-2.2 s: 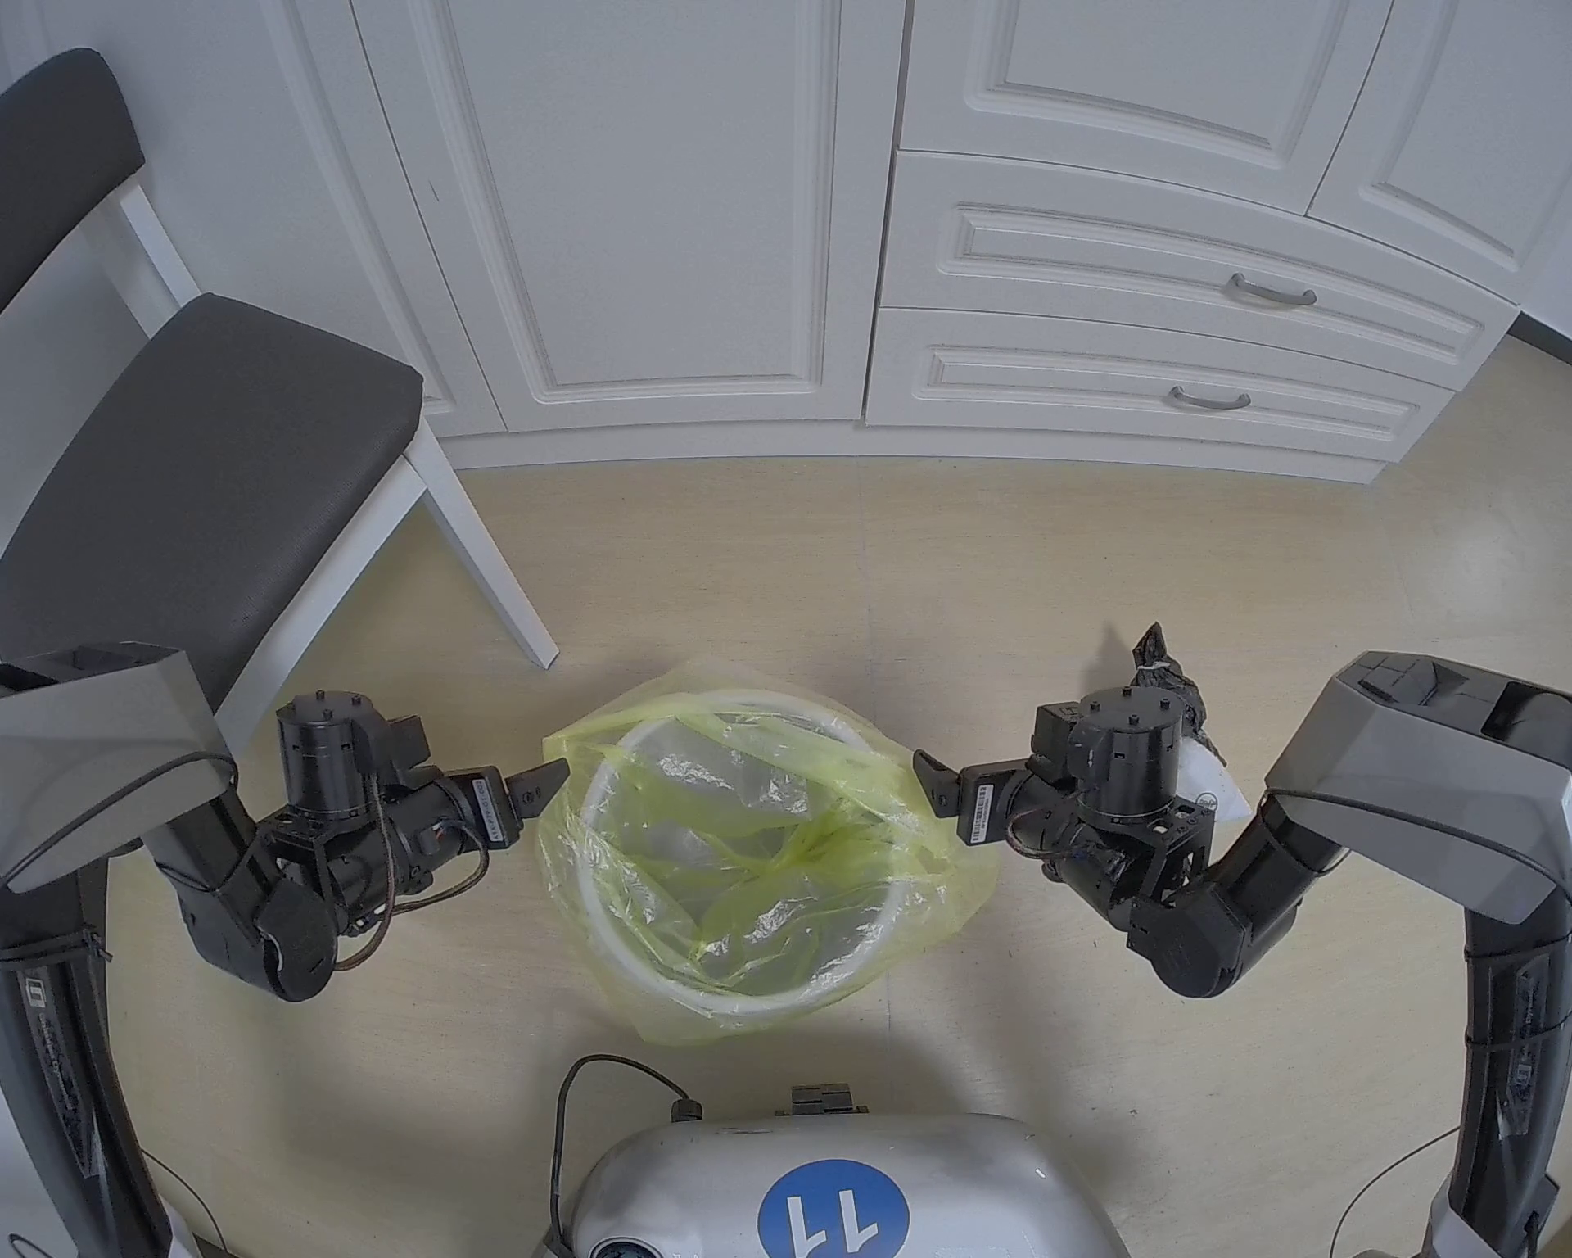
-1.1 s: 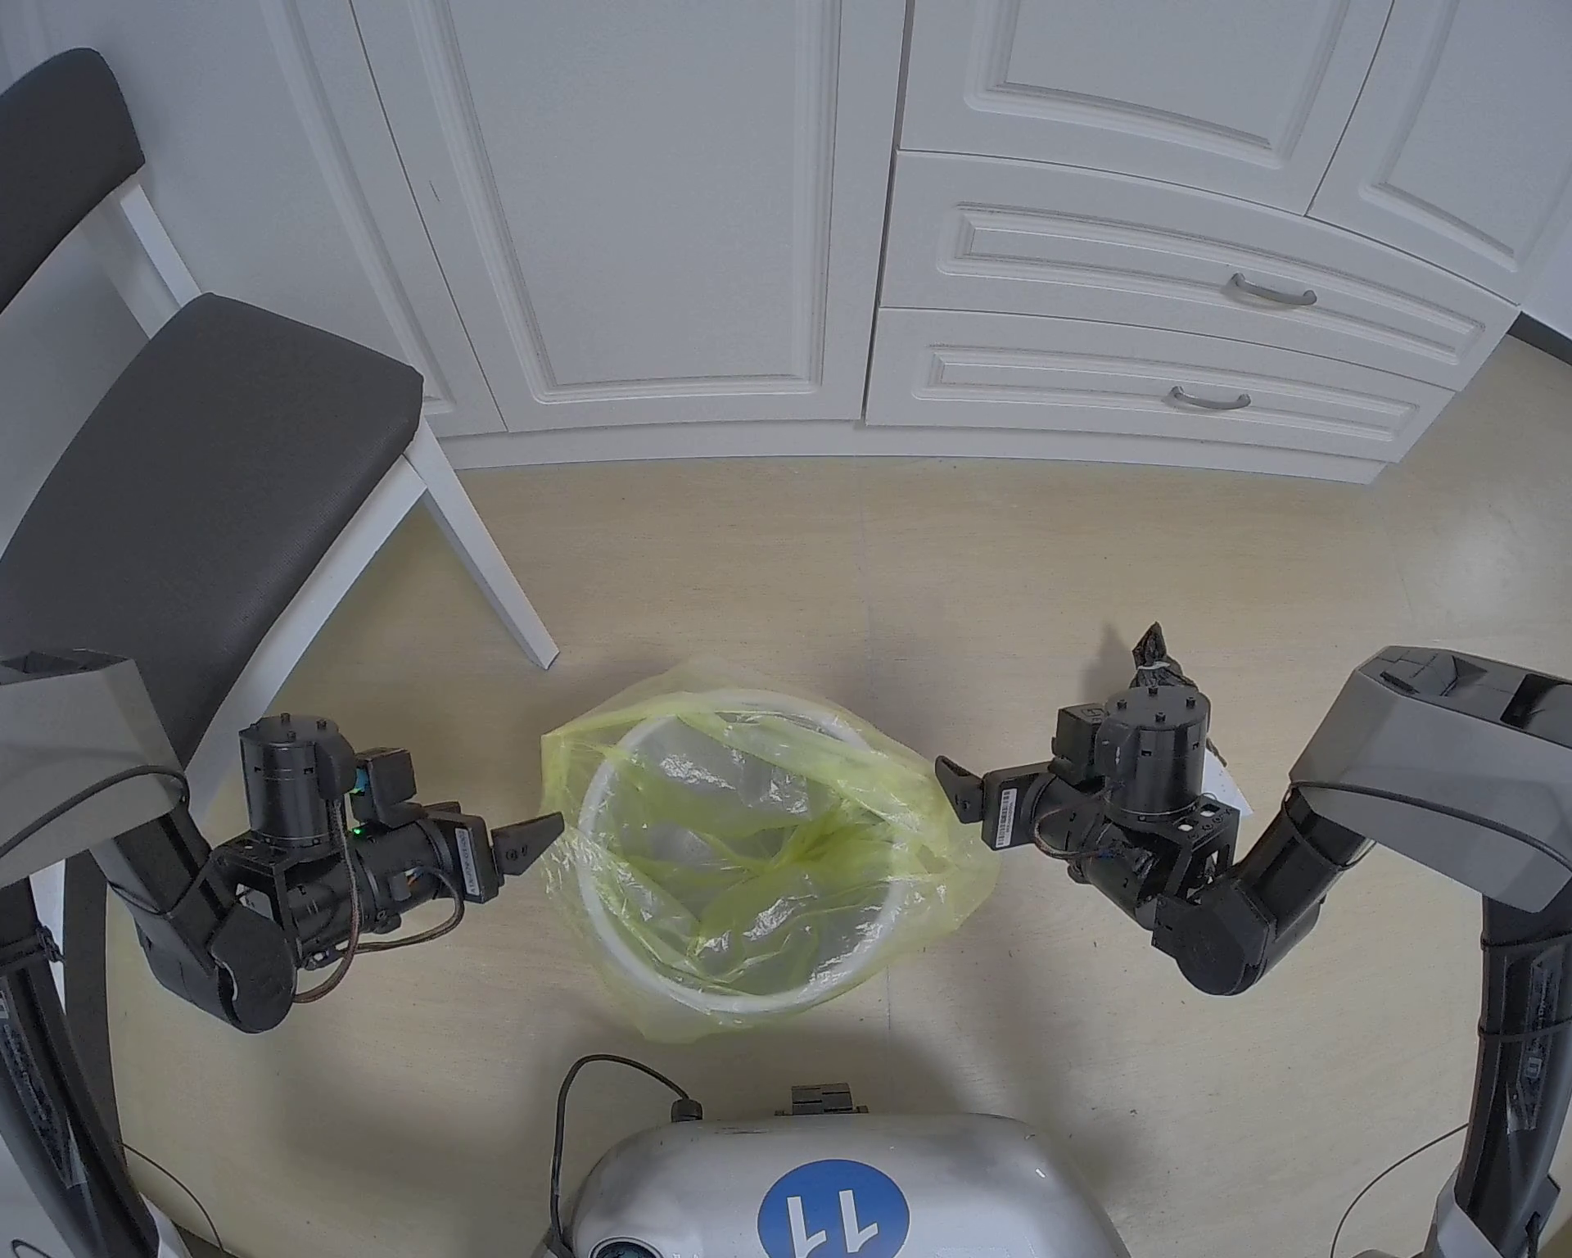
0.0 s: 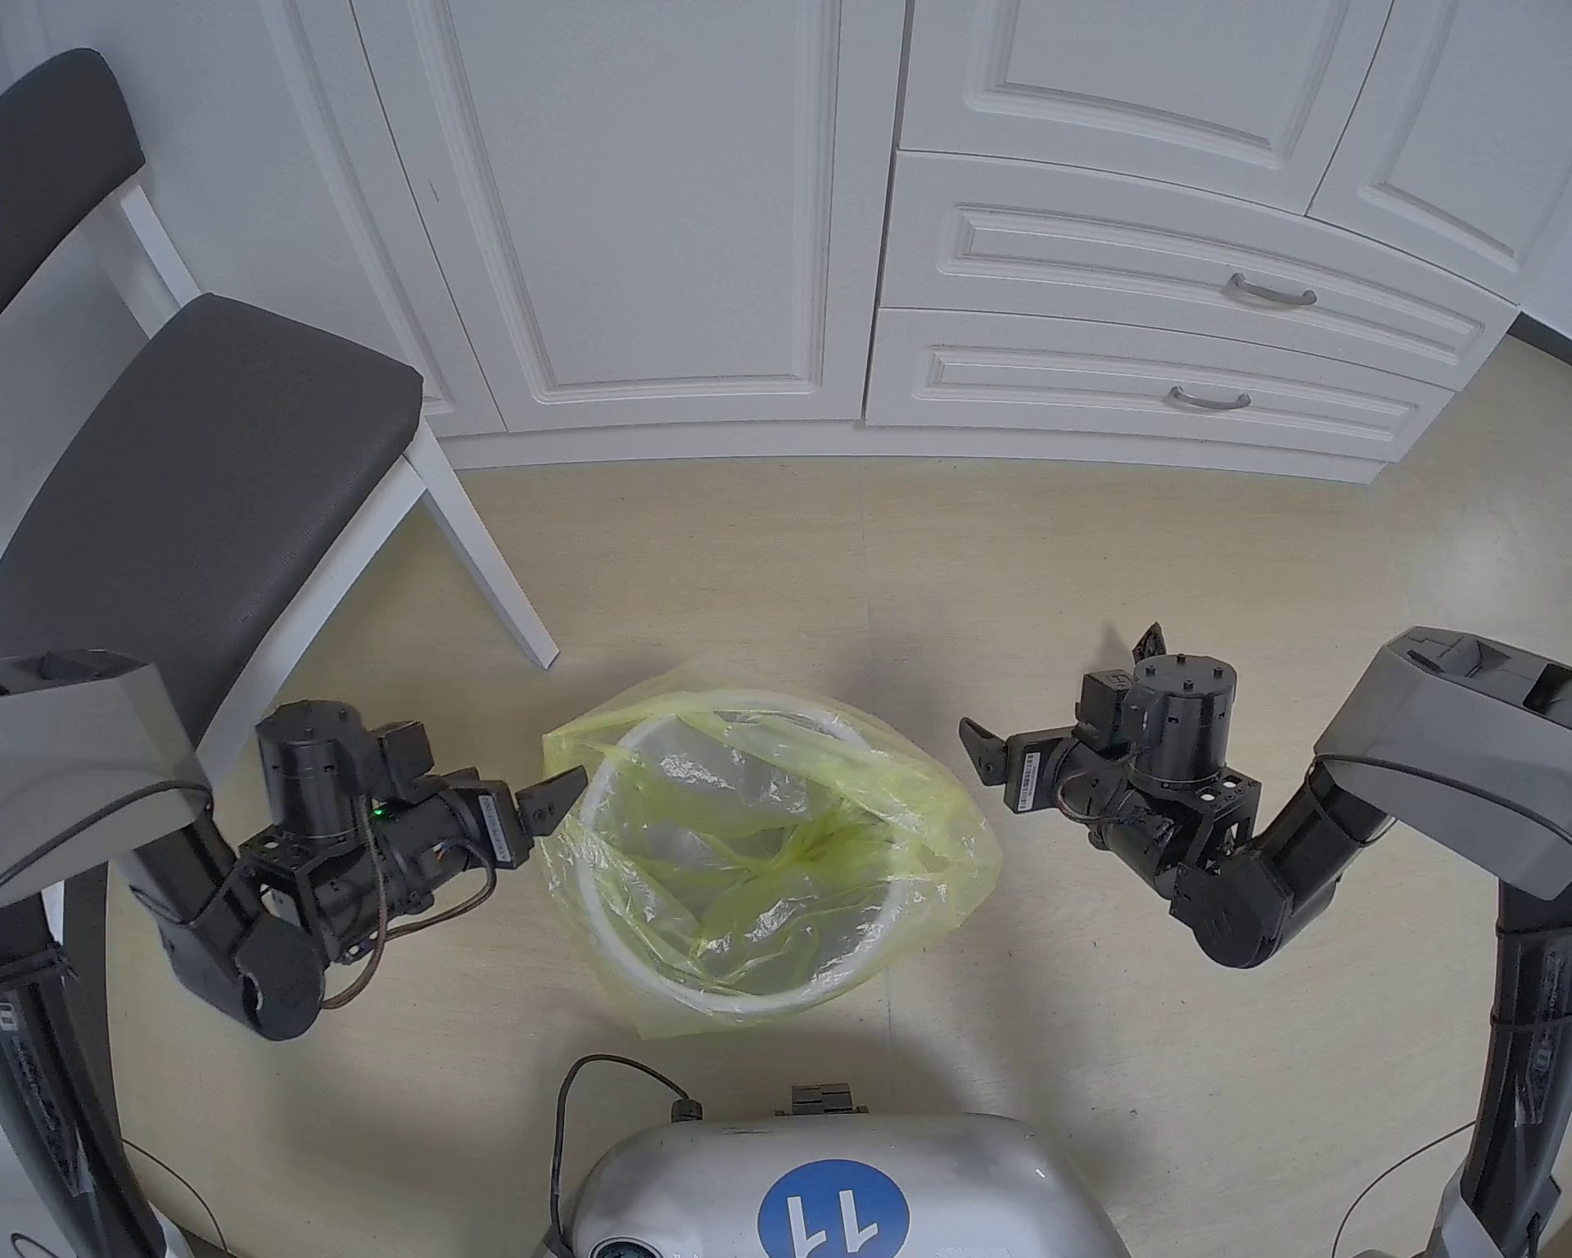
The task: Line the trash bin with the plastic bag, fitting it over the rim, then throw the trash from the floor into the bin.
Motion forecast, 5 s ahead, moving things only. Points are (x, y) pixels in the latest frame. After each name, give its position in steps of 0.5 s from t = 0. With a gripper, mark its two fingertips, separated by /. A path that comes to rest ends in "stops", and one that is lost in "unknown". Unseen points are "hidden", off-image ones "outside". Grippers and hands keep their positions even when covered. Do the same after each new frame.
yellow plastic bag: (757, 850) (749, 837) (757, 806) (757, 806) (760, 804) (756, 805) (747, 808) (754, 825) (759, 823) (757, 824) (746, 830)
white round trash bin: (742, 853) (732, 839) (754, 813) (754, 813) (754, 813) (749, 815) stops
robot's left gripper: (477, 780)/(580, 778) (478, 829)/(577, 812) (464, 861)/(555, 866) (490, 897)/(576, 918) (499, 877)/(594, 878) (489, 843)/(579, 815) (457, 874)/(548, 879) (433, 839)/(526, 847) (422, 823)/(516, 831) (425, 812)/(521, 821) (437, 819)/(533, 830)
robot's right gripper: (968, 726)/(1076, 711) (971, 728)/(1079, 714) (971, 733)/(1079, 718) (966, 741)/(1074, 725) (959, 755)/(1066, 736) (937, 778)/(1046, 756) (901, 839)/(1010, 808) (868, 914)/(973, 876) (991, 825)/(1097, 774) (988, 700)/(1091, 690) (918, 792)/(1010, 788)

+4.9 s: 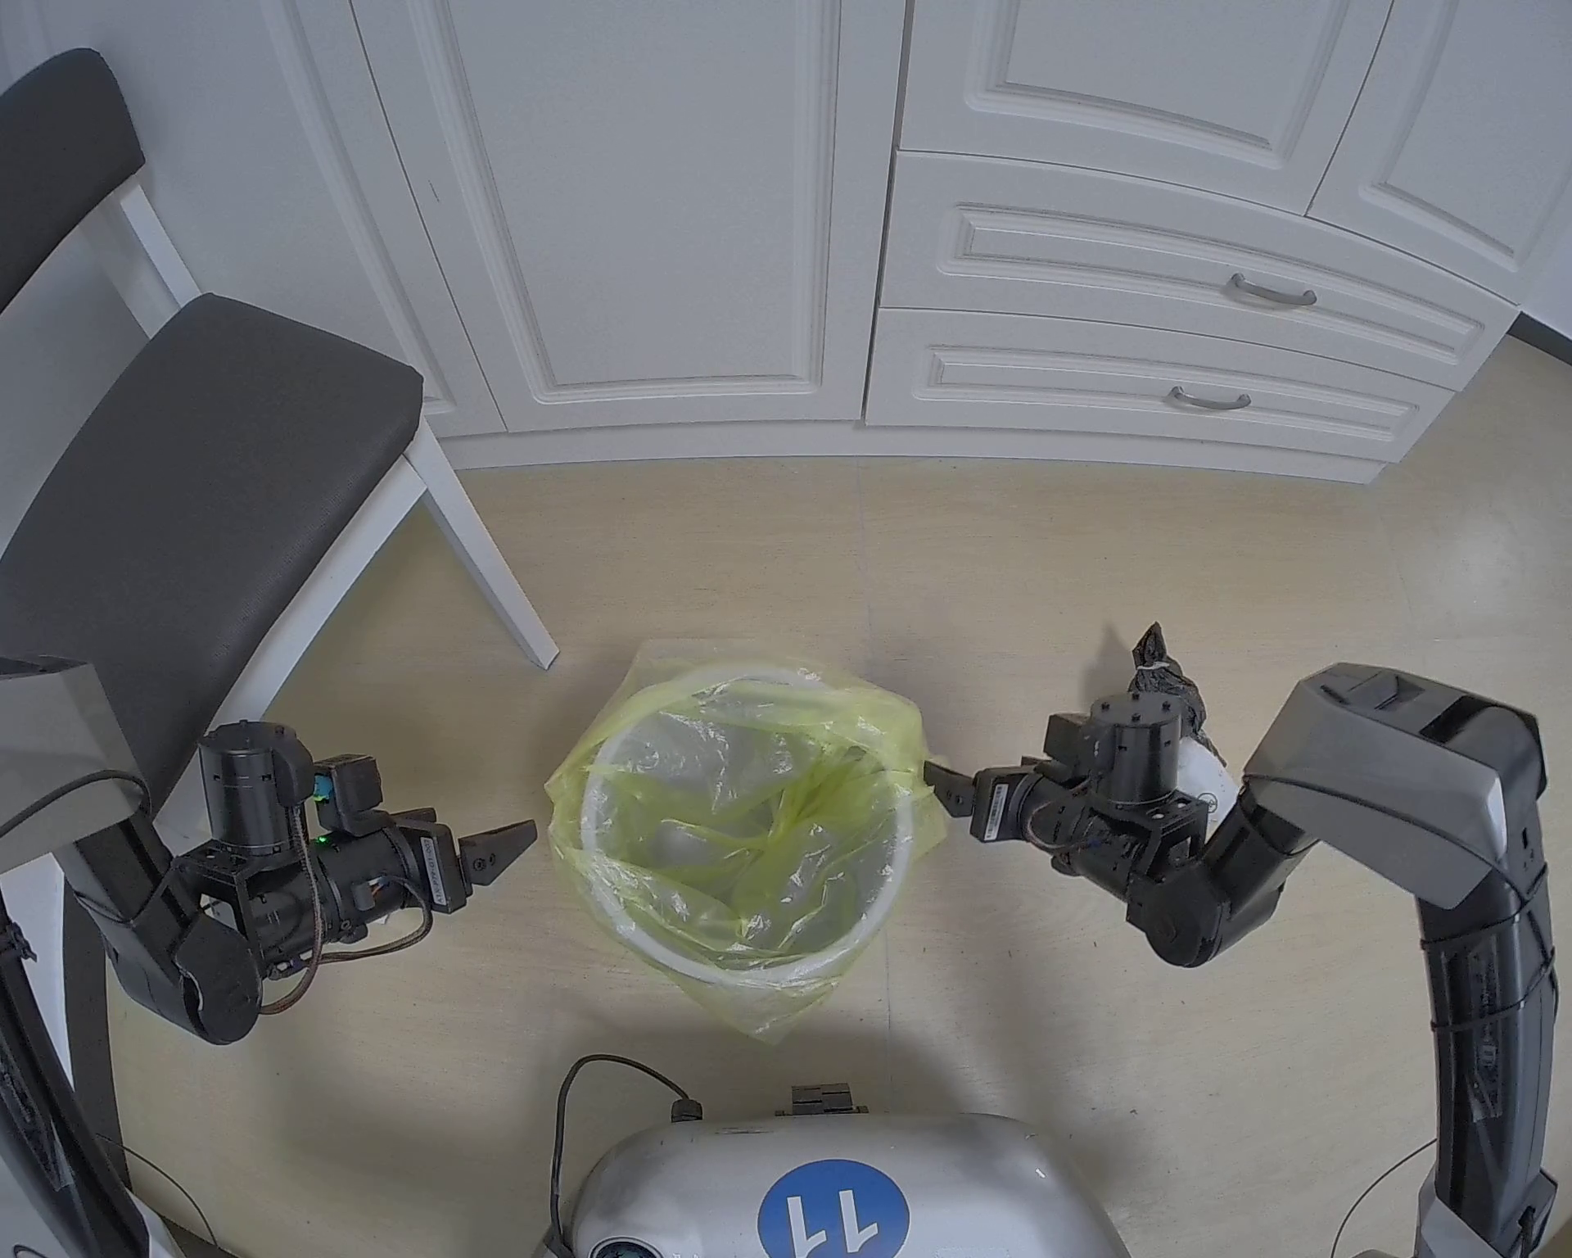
robot's left gripper: (435, 820)/(531, 831) (451, 796)/(546, 809) (461, 787)/(560, 818) (435, 809)/(537, 844) (422, 829)/(525, 864) (411, 845)/(513, 879) (410, 836)/(511, 845) (439, 827)/(533, 820) (518, 730)/(614, 717) (557, 716)/(661, 700) (501, 755)/(612, 753)
robot's right gripper: (928, 770)/(1022, 765) (885, 869)/(975, 860) (853, 1005)/(940, 962) (966, 959)/(1047, 887) (915, 864)/(1007, 829) (866, 918)/(956, 896) (901, 914)/(988, 901) (1006, 780)/(1111, 788) (1068, 782)/(1173, 798) (1095, 796)/(1199, 811) (1100, 817)/(1205, 825)

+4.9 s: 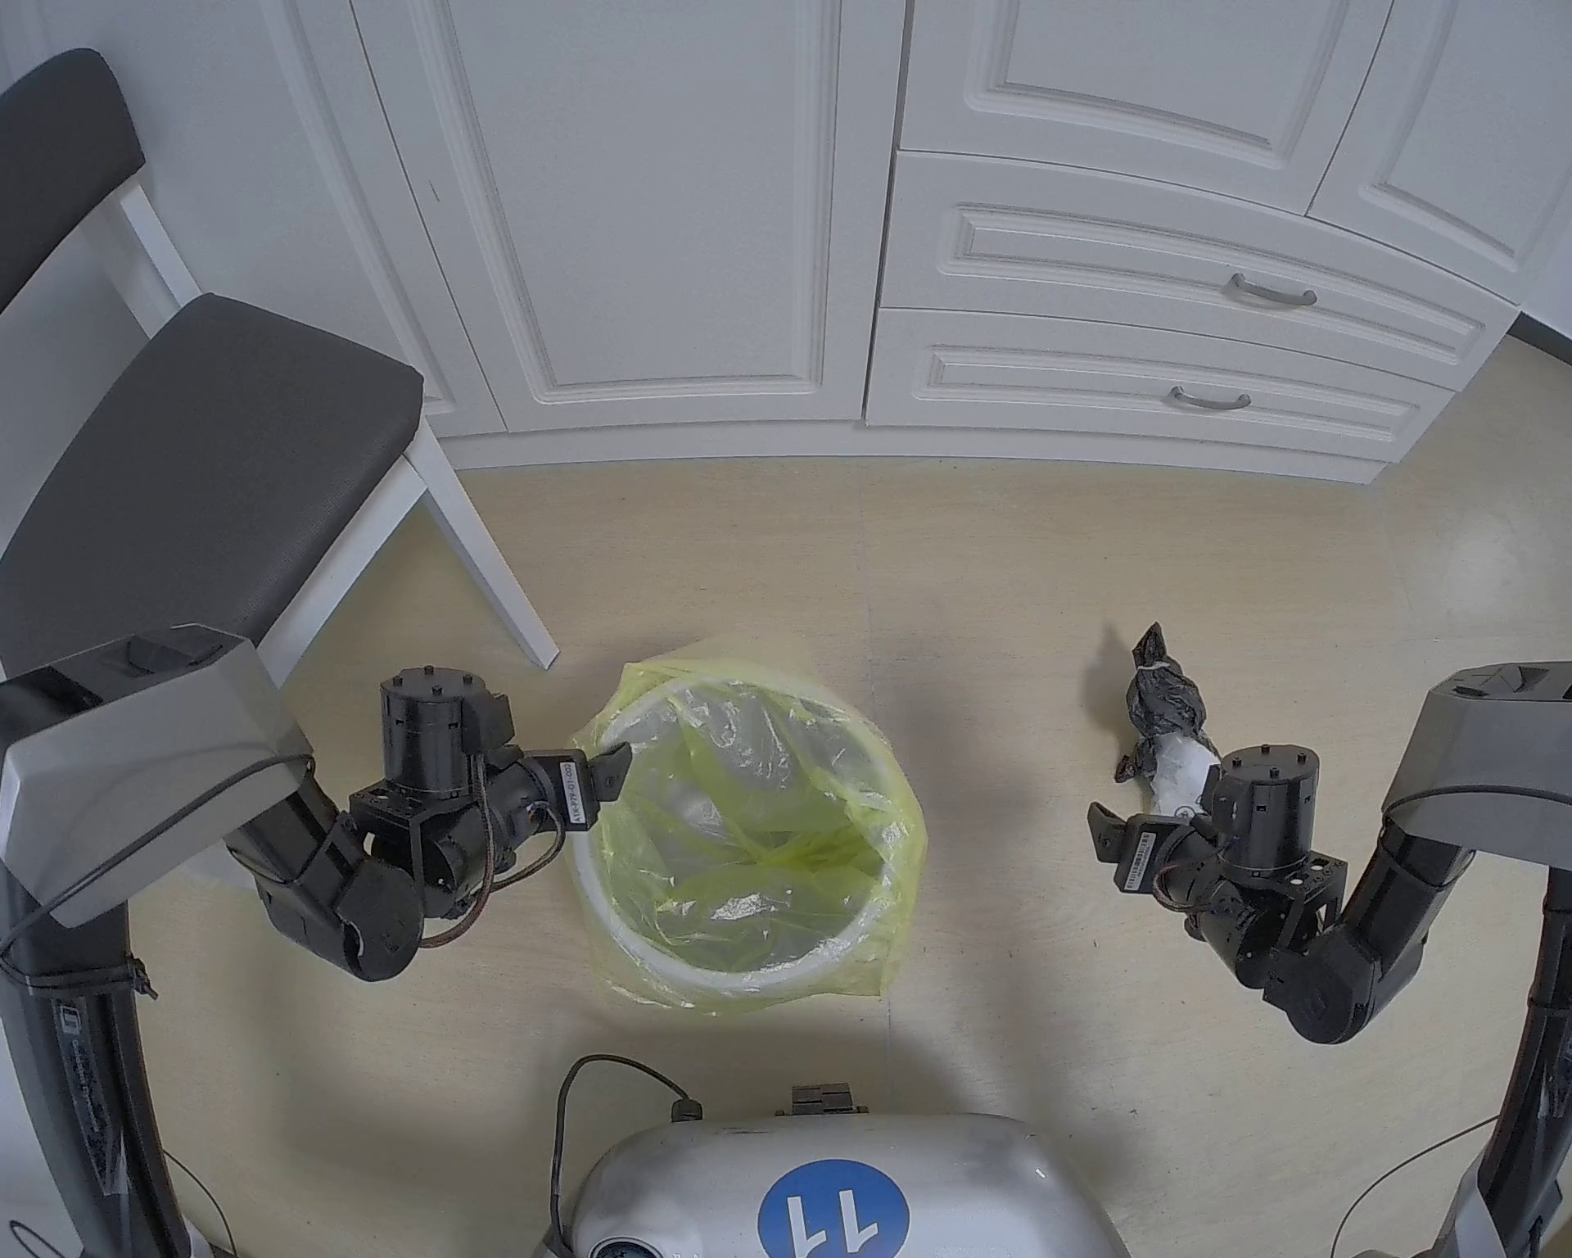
robot's left gripper: (513, 755)/(624, 751) (459, 765)/(573, 773) (476, 737)/(577, 720) (494, 711)/(584, 680) (491, 747)/(576, 716) (506, 795)/(586, 760) (509, 803)/(591, 768) (455, 789)/(552, 779) (445, 756)/(550, 758) (428, 696)/(541, 713) (409, 668)/(525, 685)
robot's right gripper: (1099, 810)/(1203, 820) (1100, 825)/(1205, 831) (1104, 825)/(1209, 832) (1108, 837)/(1213, 843) (1109, 840)/(1212, 847) (1106, 853)/(1208, 860) (1123, 837)/(1227, 846) (1148, 833)/(1251, 840) (1129, 707)/(1220, 721) (1146, 701)/(1213, 735) (1135, 722)/(1197, 756)

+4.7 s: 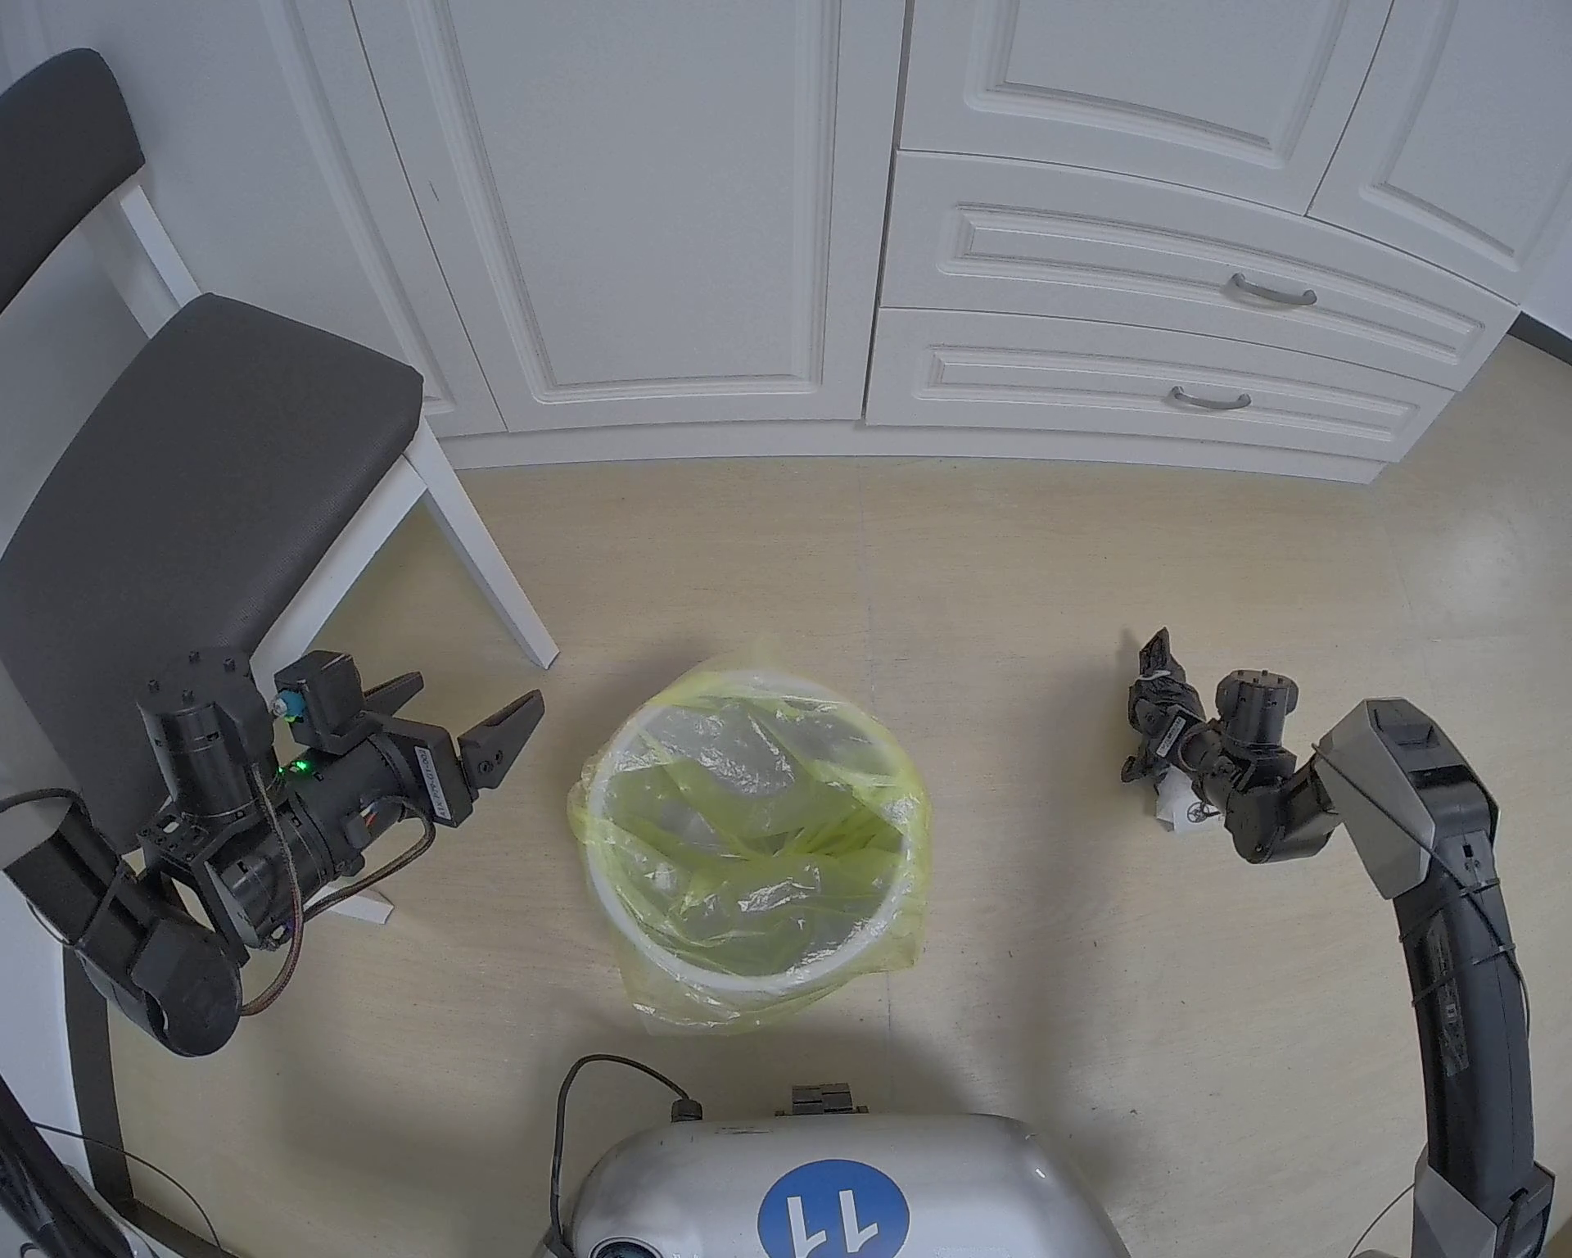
crumpled black wrapper with white label: (1174, 737) (1170, 747) (1167, 784) (1167, 803) (1184, 791) (1174, 769) (1211, 774) (1256, 739) (1167, 726) (1044, 718) (910, 747)
robot's left gripper: (421, 685)/(536, 703) (402, 656)/(519, 673) (401, 654)/(519, 675) (410, 657)/(534, 690) (372, 630)/(500, 671) (318, 571)/(450, 609) (185, 466)/(325, 469) (87, 568)/(212, 568) (23, 633)/(139, 630) (3, 656)/(119, 651) outside/(66, 660)
robot's right gripper: (1141, 708)/(1206, 744) (1139, 735)/(1191, 763) (1157, 781)/(1165, 784) (1156, 800)/(1164, 803) (1176, 789)/(1184, 793) (1170, 764)/(1177, 769) (1203, 769)/(1210, 771) (1256, 734)/(1263, 736) (1287, 640)/(1296, 638) (1091, 664)/(1100, 661) (853, 754)/(859, 758)

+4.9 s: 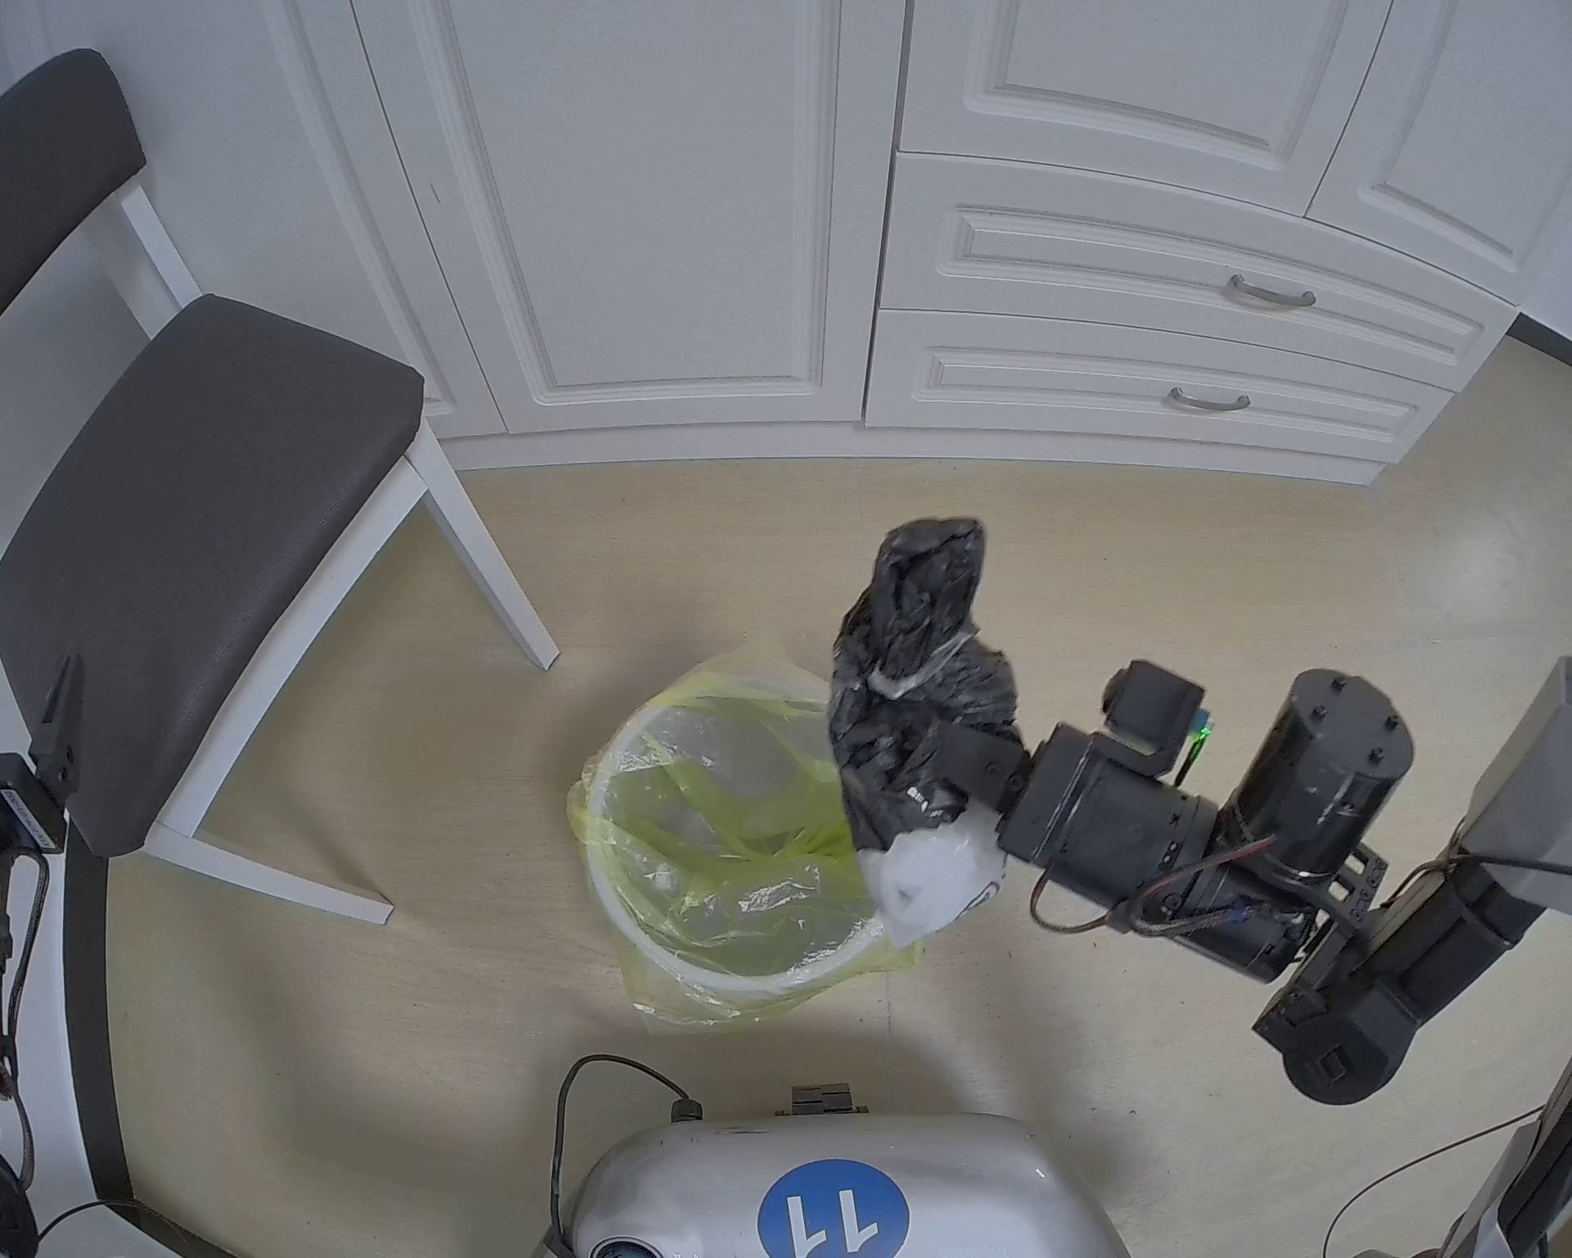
yellow plastic bag: (754, 840) (754, 840) (754, 840) (754, 845) (755, 855) (755, 865) (755, 876) (756, 886) (756, 897) (756, 907) (757, 912)
white round trash bin: (752, 838) (752, 838) (752, 838) (752, 842) (752, 852) (752, 862) (753, 872) (753, 882) (754, 892) (754, 903) (754, 907)
crumpled black wrapper with white label: (921, 727) (866, 824) (809, 890) (777, 894) (786, 873) (795, 853) (803, 833) (812, 813) (821, 792) (829, 772) (763, 724)
robot's left gripper: outside/(71, 658) outside/(62, 661) outside/(82, 773) outside/(78, 952) outside/(66, 1012) outside/(68, 1023) outside/(72, 1021) (1, 775)/(68, 823) (55, 721)/(123, 730) (78, 692)/(149, 699) (98, 680)/(184, 725)
robot's right gripper: (877, 719)/(883, 723) (793, 854)/(800, 857) (797, 874)/(808, 874) (708, 905)/(721, 897) (646, 805)/(659, 799) (664, 781)/(676, 777) (700, 793)/(714, 786) (815, 621)/(833, 614) (880, 574)/(897, 569) (851, 690)/(867, 683) (762, 735)/(777, 729)

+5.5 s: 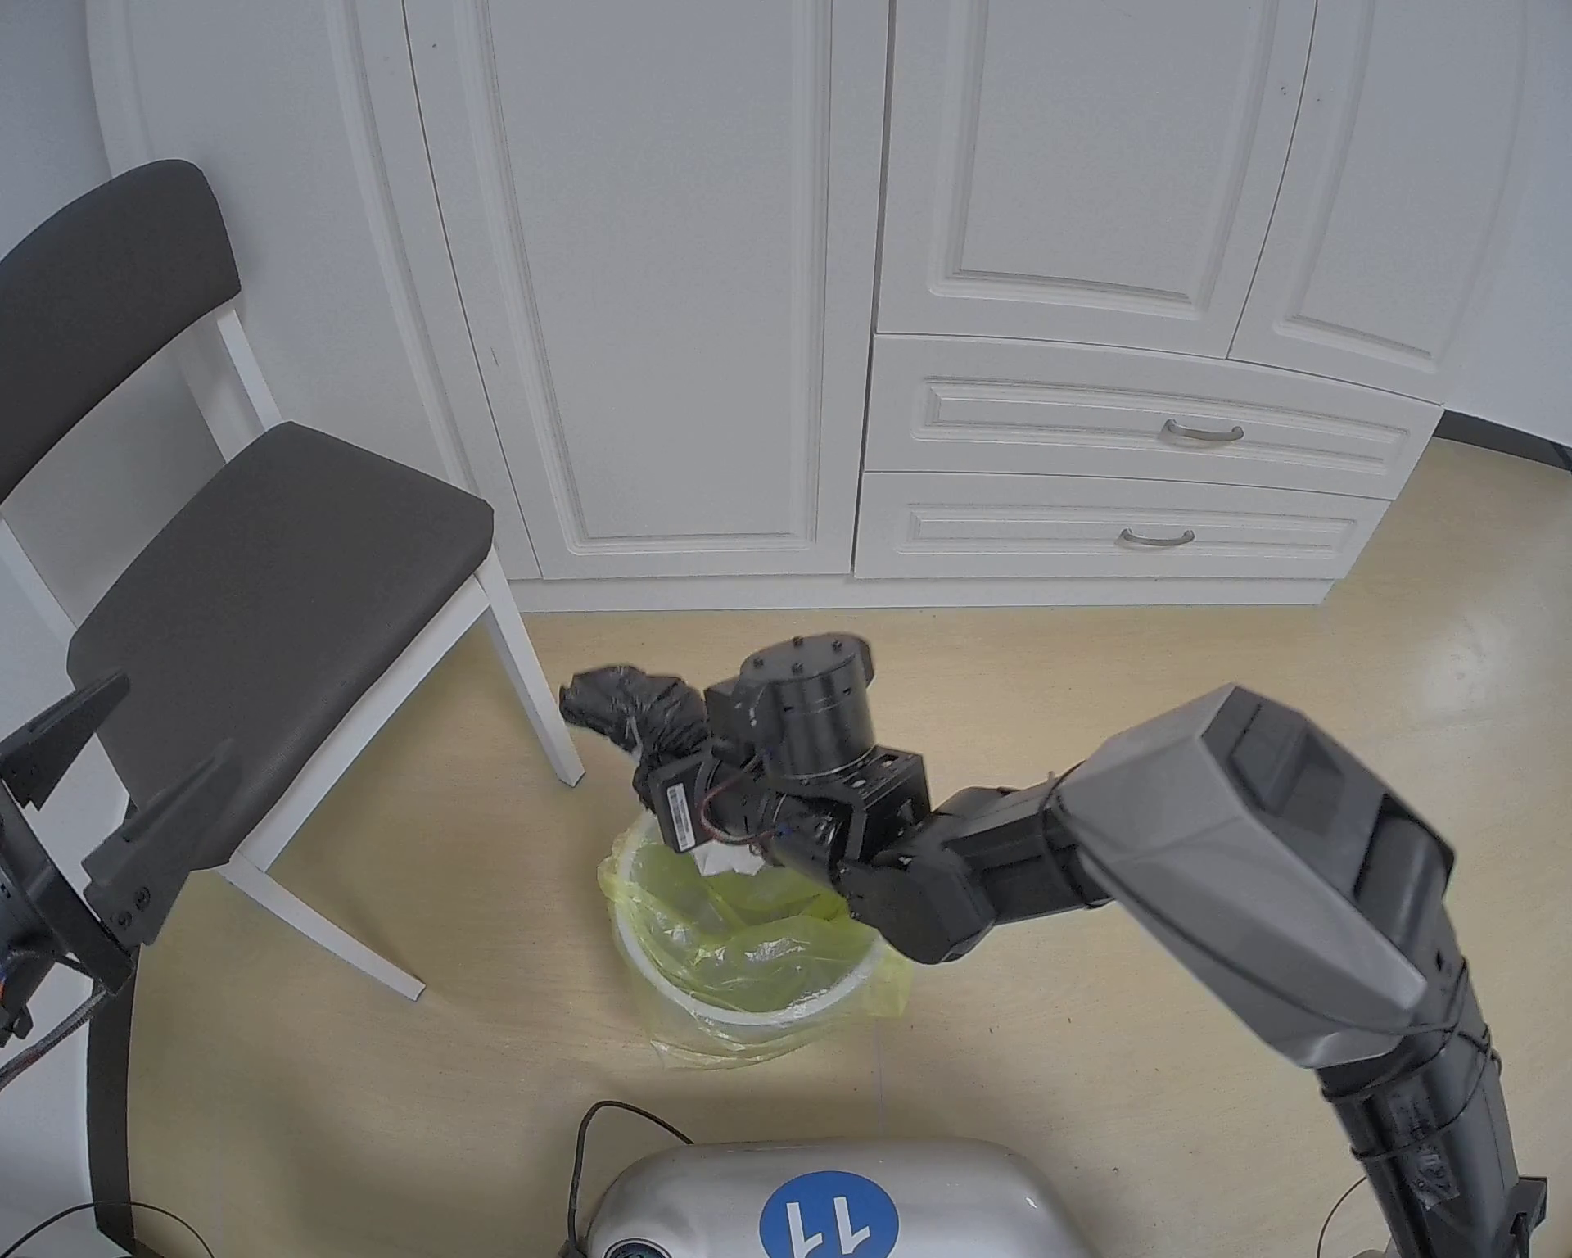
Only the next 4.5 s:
crumpled black wrapper with white label: (668, 754) (722, 828) (789, 821) (769, 853) (749, 886) (730, 919) stops
robot's left gripper: (122, 683)/(226, 753) (170, 742)/(280, 835) (201, 763)/(314, 852) (213, 772)/(327, 857) (208, 767)/(323, 849) (206, 765)/(321, 845) (209, 773)/(324, 853) (165, 749)/(275, 831) outside outside
robot's right gripper: (666, 749)/(679, 744) (710, 827)/(721, 821) (774, 826)/(783, 819) (724, 853)/(734, 844) (705, 873)/(762, 822) (692, 879)/(772, 808) (749, 841)/(846, 774) (972, 689)/(1090, 648) (1300, 531)/(1406, 514) (1556, 208)/outside

